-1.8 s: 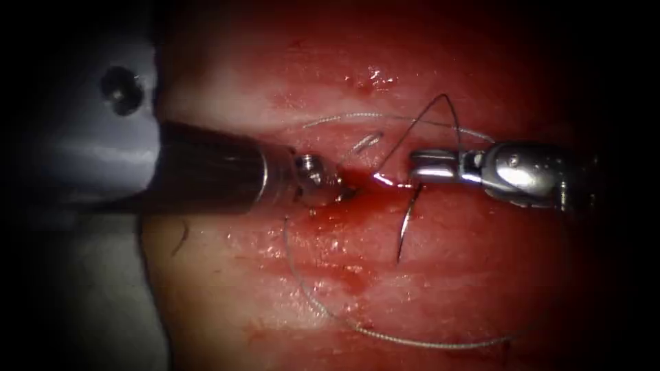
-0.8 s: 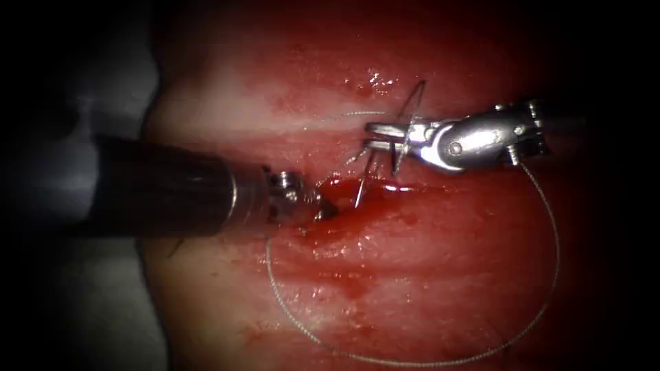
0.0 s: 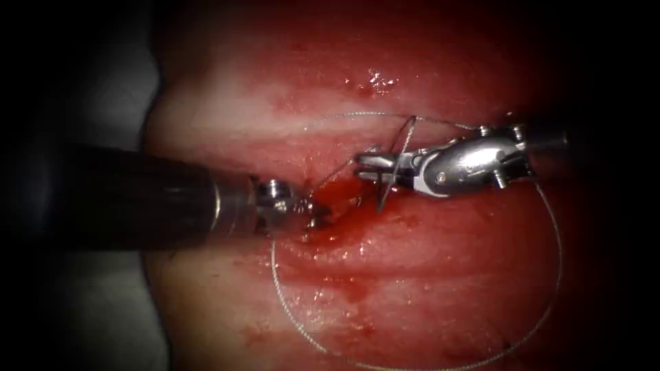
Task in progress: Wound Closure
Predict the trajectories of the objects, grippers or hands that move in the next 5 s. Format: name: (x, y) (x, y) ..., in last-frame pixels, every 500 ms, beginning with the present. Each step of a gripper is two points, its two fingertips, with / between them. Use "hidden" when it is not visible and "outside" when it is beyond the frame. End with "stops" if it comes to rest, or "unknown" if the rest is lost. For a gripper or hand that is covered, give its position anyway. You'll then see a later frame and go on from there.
curved suture needle: (368, 177) (370, 174) (371, 171) (372, 170) (372, 171) (373, 171) (373, 170) (371, 166) (369, 162) (368, 160) (364, 171)
grey suture thread: (416, 237) (417, 233) (418, 230) (419, 227) (419, 224) (419, 222) (419, 220) (418, 216) (417, 212) stops
left gripper: (331, 210)/(329, 223) (346, 231)/(345, 244) (361, 252)/(362, 266) (363, 257)/(364, 270) (361, 258)/(362, 271) stops
right gripper: (357, 158)/(358, 174) (357, 153)/(358, 169) (357, 148)/(358, 164) (355, 149)/(357, 165) (352, 151)/(356, 167) (350, 153)/(355, 170) (349, 155)/(353, 171) (347, 148)/(350, 164) (346, 137)/(348, 153) (348, 128)/(350, 144) (342, 138)/(344, 151)

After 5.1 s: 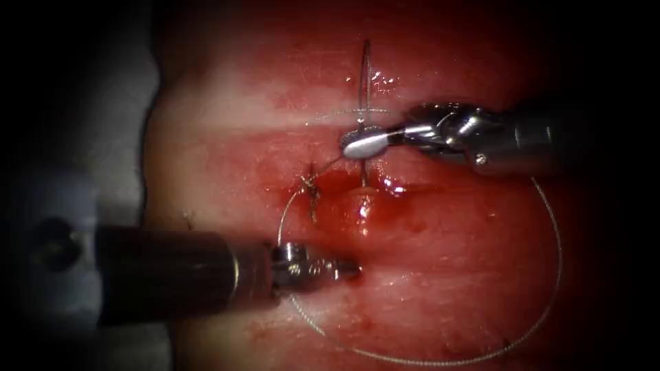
curved suture needle: (363, 174) (363, 222) (361, 211) (360, 202) (358, 201) (356, 200) (363, 237) (361, 210) (362, 203) stops
grey suture thread: (416, 208) (417, 214) (414, 212) (411, 211) (410, 212) (409, 213) (410, 227) (403, 220) stops
left gripper: (359, 263)/(360, 273) (364, 270)/(364, 278) (354, 268)/(354, 277) (346, 267)/(346, 276) (346, 267)/(346, 277) (345, 268)/(345, 277) (345, 268)/(345, 277) (339, 266)/(338, 275) (349, 246)/(352, 297) (363, 231)/(368, 297) (384, 238)/(387, 271)
right gripper: (341, 140)/(343, 153) (343, 190)/(345, 201) (355, 176)/(357, 204) (362, 163)/(363, 202) (349, 153)/(349, 178) (336, 142)/(335, 154) (345, 183)/(344, 193) (378, 166)/(378, 207) (417, 159)/(417, 203) (431, 161)/(432, 206) (431, 166)/(431, 212)

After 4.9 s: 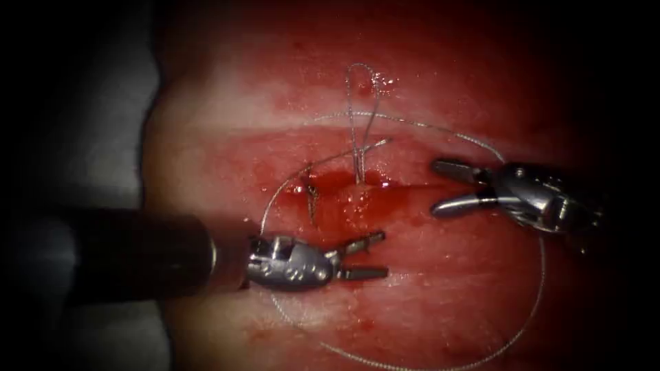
curved suture needle: (362, 200) (366, 218) (365, 276) (361, 322) (351, 334) (353, 342) (359, 350) (359, 350) (348, 345) (279, 291) (233, 258)
grey suture thread: (401, 220) (401, 227) (401, 237) (401, 242) (401, 242) (401, 242) (401, 242) (401, 242) (401, 242) (389, 233) (378, 230)
left gripper: (385, 235)/(388, 272) (384, 253)/(385, 269) (388, 308)/(388, 323) (379, 355)/(379, 360) outside outside outside outside outside (264, 301)/(265, 323) (255, 298)/(256, 319)
right gripper: (431, 165)/(431, 211) (430, 169)/(430, 215) (426, 176)/(426, 222) (421, 191)/(421, 238) (403, 207)/(401, 258) (374, 218)/(371, 273) (358, 218)/(353, 272) (356, 217)/(349, 269) (356, 235)/(351, 262) (367, 314)/(365, 325) outside

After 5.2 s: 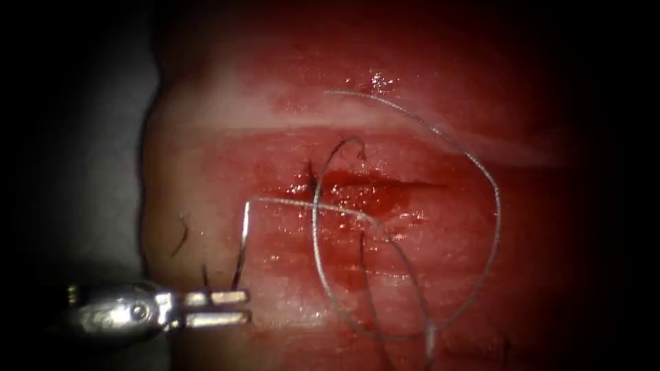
curved suture needle: (230, 258) (205, 245) (137, 220) (114, 217) (129, 226) (138, 229) (138, 228) (139, 228) (136, 225) (131, 222) (128, 220)
grey suture thread: (376, 233) (367, 218) (348, 209) (343, 208) (349, 210) (348, 208) (332, 192) (336, 219) (340, 225) (344, 225) (349, 225)
left gripper: (249, 296)/(250, 317) (223, 282)/(224, 304) (145, 255)/(146, 277) (123, 255)/(125, 277) (145, 262)/(146, 284) (154, 265)/(155, 288) (154, 264)/(155, 288) (155, 264)/(156, 286) (151, 261)/(153, 282) (147, 257)/(149, 278) (143, 254)/(146, 275)
right gripper: outside (410, 299)/(404, 368) (474, 271)/(470, 337) (439, 227)/(433, 286) (383, 223)/(376, 261) (356, 256)/(356, 265) (388, 307)/(386, 319) outside outside outside (353, 261)/(348, 309)

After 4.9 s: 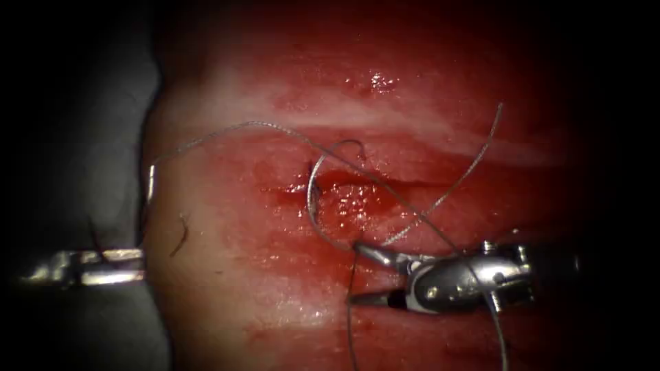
curved suture needle: (128, 220) (129, 220) (129, 220) (128, 220) (115, 226) (112, 225) (115, 222) (112, 223) (109, 224) (100, 219) (80, 214)
grey suture thread: (348, 225) (357, 226) (369, 234) (367, 233) (362, 229) (342, 227) (329, 227) (329, 227) (328, 227) (327, 227) (315, 227)
left gripper: (143, 254)/(145, 275) (144, 254)/(146, 276) (144, 254)/(146, 276) (143, 255)/(145, 277) (113, 269)/(114, 294) (95, 271)/(96, 298) (95, 267)/(96, 294) (91, 268)/(92, 294) (89, 269)/(89, 294) (77, 263)/(77, 289) (52, 259)/(52, 283)
right gripper: (354, 246)/(348, 300) (351, 322)/(349, 344) outside outside outside (395, 241)/(385, 302) (376, 259)/(368, 307) (343, 289)/(340, 316) (317, 326)/(317, 336) (336, 316)/(335, 332) (407, 192)/(399, 234)

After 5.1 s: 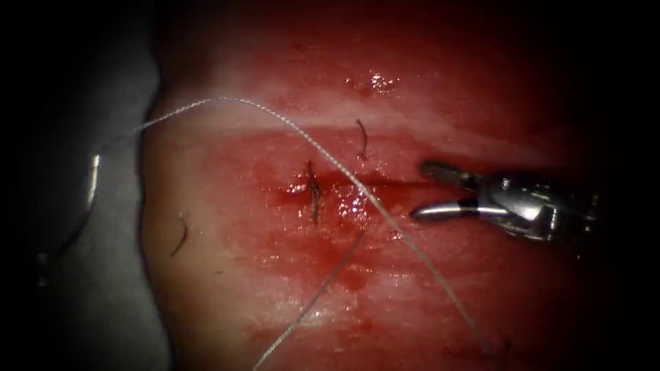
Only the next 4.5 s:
curved suture needle: (76, 213) (84, 209) (97, 213) (130, 208) (287, 115) (312, 41) (312, 57) stops
grey suture thread: (312, 227) (312, 227) (320, 223) (340, 222) (404, 196) (384, 193) (392, 193) stops
left gripper: (47, 258)/(47, 281) (57, 250)/(56, 274) (71, 256)/(70, 279) (113, 249)/(113, 273) (303, 144)/(304, 167) (310, 42)/(318, 88) (273, 66)/(283, 149) (277, 170)/(271, 235) (281, 275)/(260, 320) (284, 338)/(253, 370)
right gripper: (421, 167)/(411, 214) (362, 114)/(350, 154) (354, 101)/(354, 107) (366, 79)/(355, 112) (561, 82)/(565, 88) outside (564, 95)/(550, 130) (561, 100)/(547, 136) (559, 105)/(543, 142) (557, 108)/(541, 145)

